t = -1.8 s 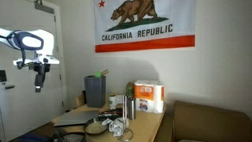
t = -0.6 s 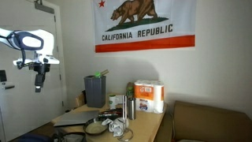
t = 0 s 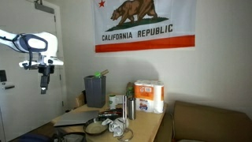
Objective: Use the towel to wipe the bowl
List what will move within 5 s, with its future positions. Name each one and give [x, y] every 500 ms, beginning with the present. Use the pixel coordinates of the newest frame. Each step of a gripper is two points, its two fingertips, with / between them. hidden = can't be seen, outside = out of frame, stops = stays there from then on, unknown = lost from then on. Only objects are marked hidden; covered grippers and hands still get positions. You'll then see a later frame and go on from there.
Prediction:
gripper: [45, 93]/[46, 90] [70, 100]/[69, 97] [89, 107]/[86, 104] [89, 108]/[87, 105] [100, 112]/[97, 109] [110, 117]/[107, 114] [117, 122]/[114, 118] [116, 126]/[114, 122] [117, 127]/[115, 124] [117, 129]/[116, 127] [116, 128]/[116, 128]

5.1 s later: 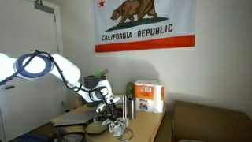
white striped towel: [117, 126] [116, 126] [115, 126] [115, 126] [115, 126] [115, 126] [116, 126] [116, 127] [115, 123] [104, 115] [89, 112]
gripper: [117, 125]/[117, 125] [112, 106]/[112, 106] [97, 96]/[97, 96] [105, 103]/[102, 102] [114, 119]/[111, 115] [117, 122]/[114, 118] [116, 128]/[114, 125] [117, 127]/[116, 126] [116, 117]/[116, 117] [101, 101]/[101, 101] [84, 102]/[83, 102]

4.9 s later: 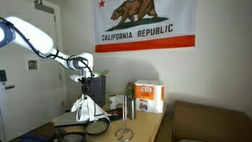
white striped towel: [88, 110] [91, 117] [93, 124] [94, 125] [97, 123] [97, 123] [97, 123] [97, 123] [96, 123] stops
gripper: [86, 99]/[85, 99] [87, 111]/[87, 111] [93, 118]/[93, 118] [96, 130]/[96, 129] [105, 125]/[104, 125] [96, 122]/[96, 122] [93, 127]/[92, 127] [101, 127]/[101, 127] [100, 129]/[100, 129] [90, 128]/[90, 128] [89, 132]/[89, 132]

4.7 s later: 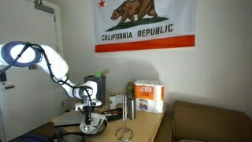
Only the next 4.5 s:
white striped towel: [94, 123] [95, 124] [96, 125] [96, 124] [101, 120] [111, 114] [116, 118] [118, 124] stops
gripper: [87, 130]/[87, 130] [93, 133]/[92, 133] [98, 128]/[98, 128] [96, 123]/[96, 122] [102, 109]/[102, 109] [113, 101]/[112, 100] [119, 105]/[119, 105] [116, 113]/[115, 111] [112, 106]/[110, 104] [102, 96]/[98, 96]

